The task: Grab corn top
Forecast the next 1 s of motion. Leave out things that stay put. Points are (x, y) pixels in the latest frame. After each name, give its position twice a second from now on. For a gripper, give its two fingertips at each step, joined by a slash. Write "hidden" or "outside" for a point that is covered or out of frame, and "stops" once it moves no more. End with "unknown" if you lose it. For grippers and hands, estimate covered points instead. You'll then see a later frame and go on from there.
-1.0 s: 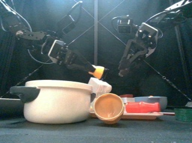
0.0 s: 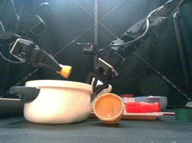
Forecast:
right gripper: (90, 100)/(86, 93) (87, 107)/(82, 100) (83, 110)/(79, 104)

